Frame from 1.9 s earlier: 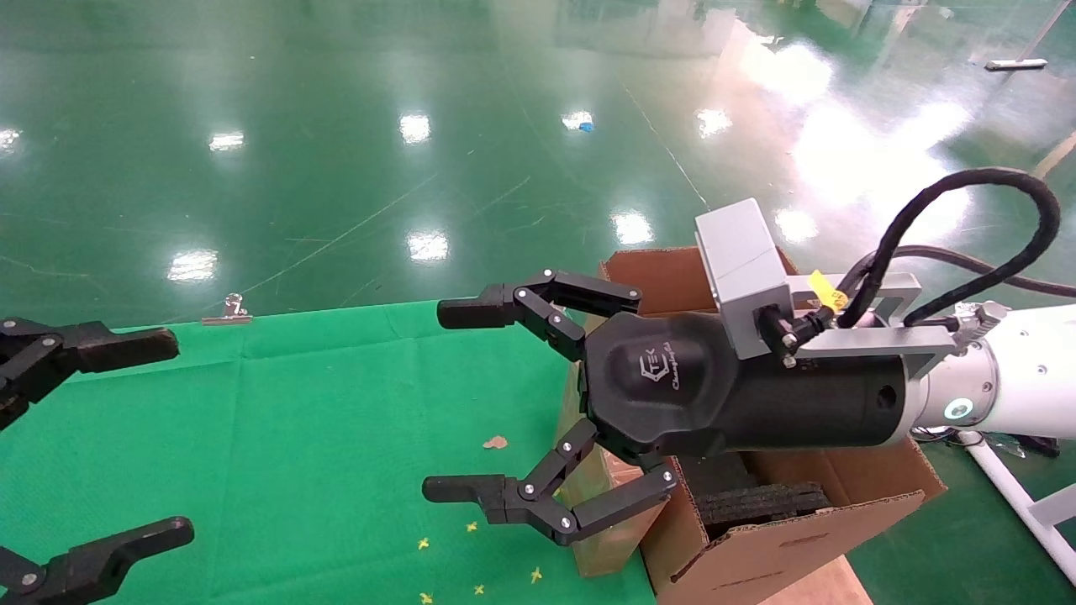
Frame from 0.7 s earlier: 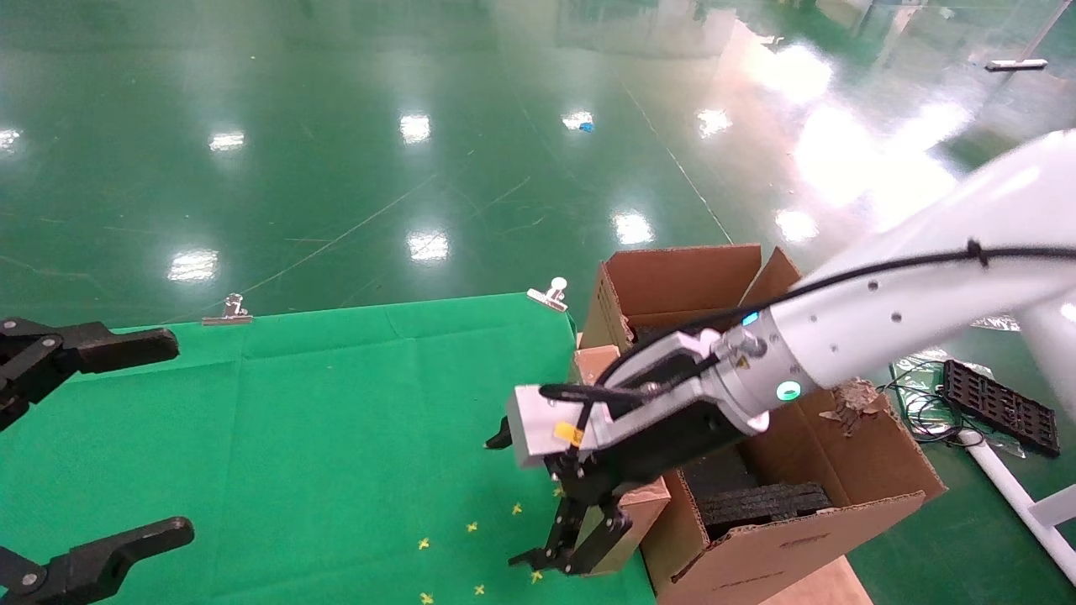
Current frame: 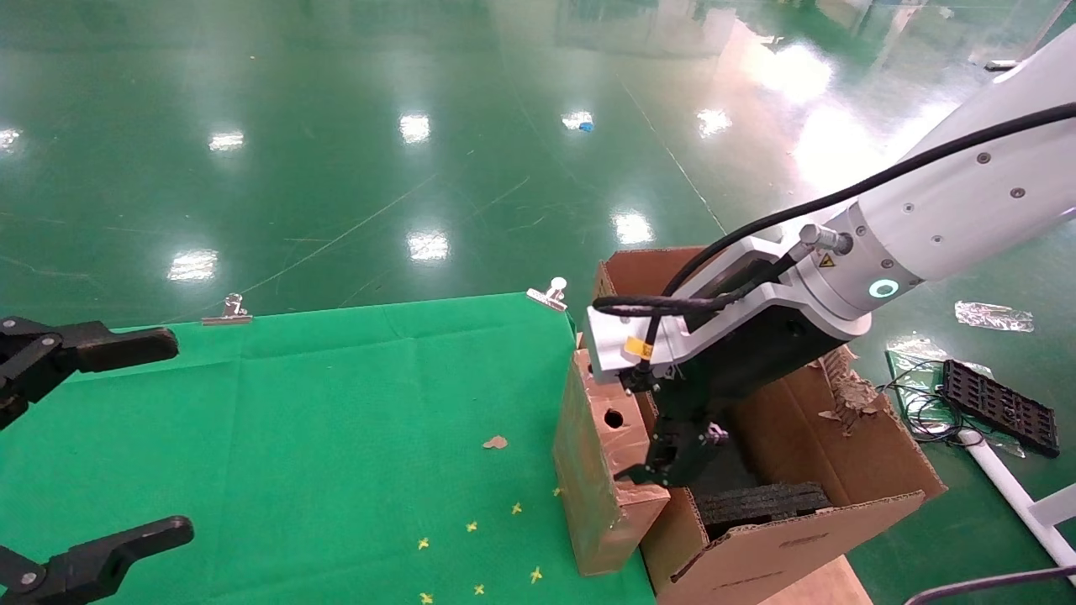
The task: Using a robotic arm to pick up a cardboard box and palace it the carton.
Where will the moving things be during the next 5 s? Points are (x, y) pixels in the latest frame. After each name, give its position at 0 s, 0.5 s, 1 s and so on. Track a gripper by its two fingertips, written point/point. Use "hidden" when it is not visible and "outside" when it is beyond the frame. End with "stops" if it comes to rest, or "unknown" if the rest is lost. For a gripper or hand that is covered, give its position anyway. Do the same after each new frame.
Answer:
small brown cardboard box: (609, 460) (609, 460) (609, 460) (609, 460) (609, 460) (609, 460) (613, 459) (618, 457) (584, 311) (666, 308) (781, 351)
robot's left gripper: outside/(38, 425) outside/(38, 425) outside/(38, 425) outside/(38, 425) outside/(38, 425) outside/(38, 425) outside/(40, 426) (64, 589)/(57, 436) (88, 540)/(82, 463) (94, 510)/(92, 487) (94, 503)/(93, 494)
robot's right gripper: (612, 483)/(591, 399) (643, 493)/(619, 412) (649, 492)/(626, 414) (639, 445)/(635, 371) (593, 436)/(632, 388) (587, 456)/(633, 417) (600, 477)/(642, 439) (610, 474)/(637, 449) (595, 350)/(608, 340) (720, 233)/(732, 227) (797, 335)/(809, 332)

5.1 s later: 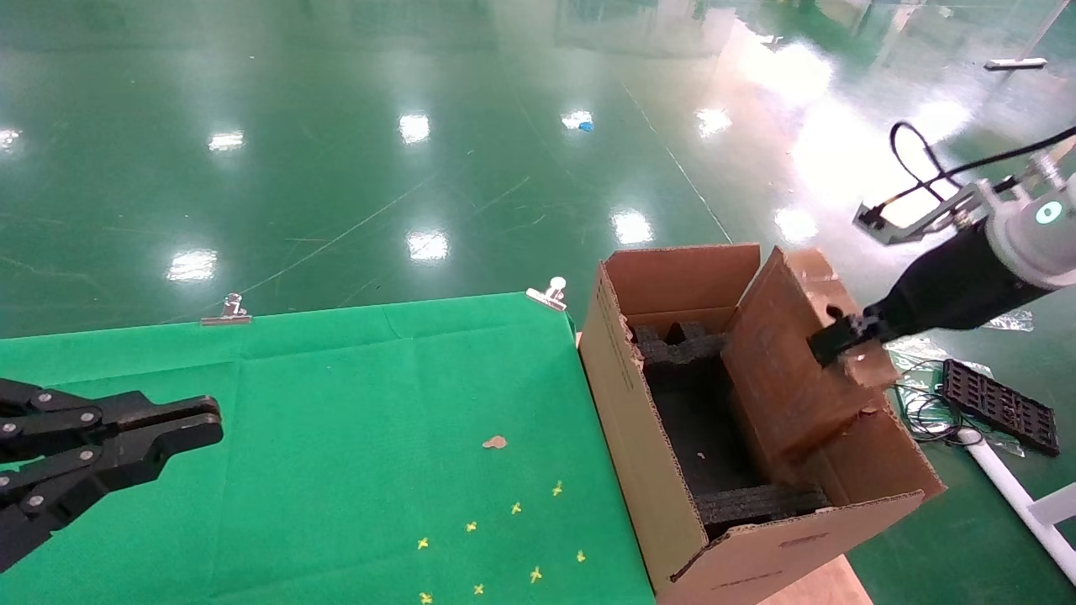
small brown cardboard box: (804, 360) (809, 383) (802, 400) (780, 411) (768, 421) (768, 424) (770, 419) (764, 425) (757, 430) stops
robot's left gripper: (94, 503)/(93, 493) (92, 522)/(89, 477) (77, 567)/(70, 447) outside/(45, 429) outside/(38, 425) stops
robot's right gripper: (803, 351)/(815, 349) (817, 386)/(829, 383) (808, 409)/(820, 407) (779, 428)/(789, 425) (761, 442)/(770, 439) (767, 444)/(777, 441) (770, 427)/(790, 421) (770, 377)/(811, 368) (775, 275)/(827, 261) (692, 275)/(735, 255) (578, 310)/(612, 280)

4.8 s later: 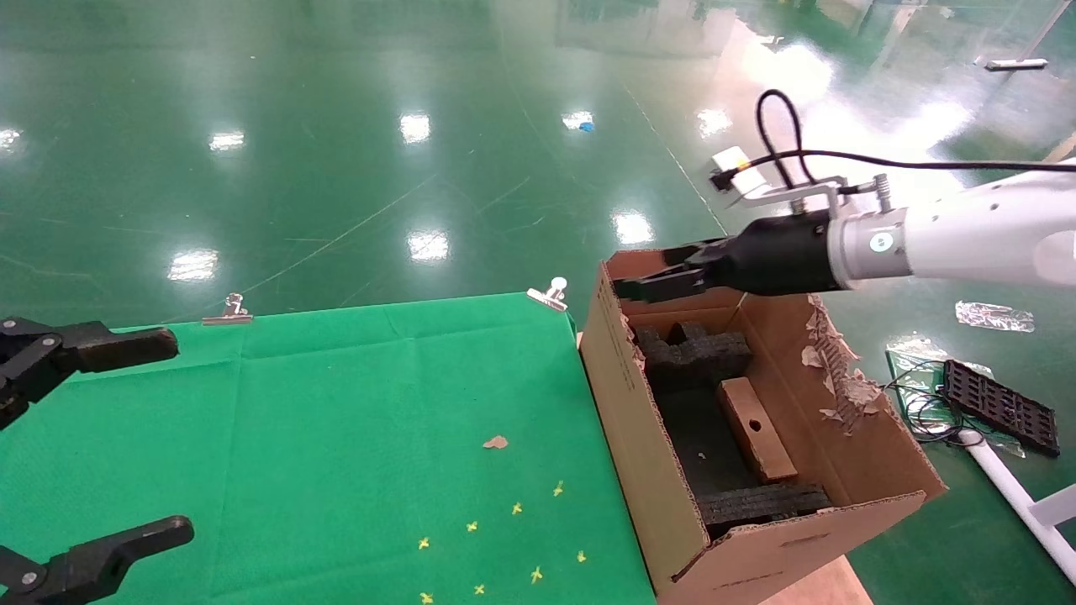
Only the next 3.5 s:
robot's right gripper: (619, 297)/(656, 272) (527, 330)/(557, 289) (468, 382)/(489, 306) (448, 489)/(453, 353) (448, 503)/(452, 360) (449, 494)/(453, 355) stops

